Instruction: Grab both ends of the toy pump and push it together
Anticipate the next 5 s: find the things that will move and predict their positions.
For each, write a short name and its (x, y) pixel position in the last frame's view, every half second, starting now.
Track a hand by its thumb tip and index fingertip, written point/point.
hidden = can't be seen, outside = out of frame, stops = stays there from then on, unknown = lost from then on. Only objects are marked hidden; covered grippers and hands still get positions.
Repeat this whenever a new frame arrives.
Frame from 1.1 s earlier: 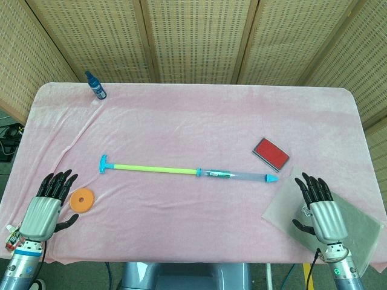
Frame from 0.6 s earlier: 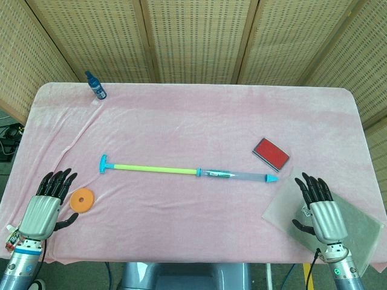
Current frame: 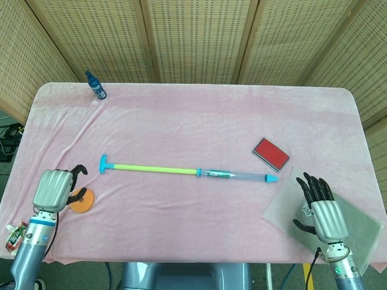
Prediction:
left robot hand: (85, 189)/(86, 173) (102, 174)/(104, 164) (113, 170)/(116, 160) (119, 171)/(122, 161) (120, 171)/(123, 163) (119, 170)/(122, 164) (115, 167)/(118, 161) (111, 162)/(114, 156) (107, 156)/(110, 151) (103, 154)/(107, 149) (106, 156)/(110, 151)
right robot hand: (294, 220)/(297, 178) (294, 220)/(296, 177) (295, 218)/(298, 176) (297, 216)/(301, 175) (298, 215)/(303, 174) (298, 215)/(304, 173) (296, 216)/(302, 174) (290, 215)/(294, 178) (281, 210)/(282, 183) (271, 202)/(272, 185) (269, 202)/(271, 187)

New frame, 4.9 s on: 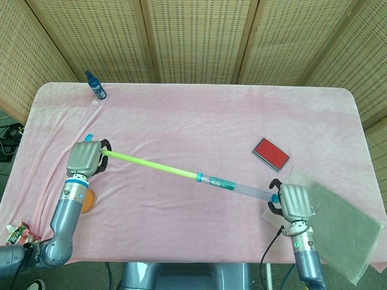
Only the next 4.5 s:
green and blue toy pump: (184, 173) (184, 172) (183, 174) (181, 176) (180, 178) (178, 178) (178, 179) (180, 173) stops
left robot hand: (106, 156)/(109, 150) (106, 157)/(110, 152) (111, 162)/(115, 156) (119, 167)/(124, 162) (128, 171)/(133, 166) (137, 173)/(141, 168) (139, 174)/(143, 168) (130, 188)/(137, 153) (117, 198)/(123, 161) (83, 211)/(84, 174)
right robot hand: (269, 202)/(270, 187) (270, 199)/(272, 188) (263, 196)/(264, 186) (251, 196)/(251, 185) (239, 196)/(239, 185) (227, 194)/(227, 184) (226, 193)/(225, 183) (238, 200)/(233, 166) (260, 217)/(257, 178) (284, 220)/(287, 179)

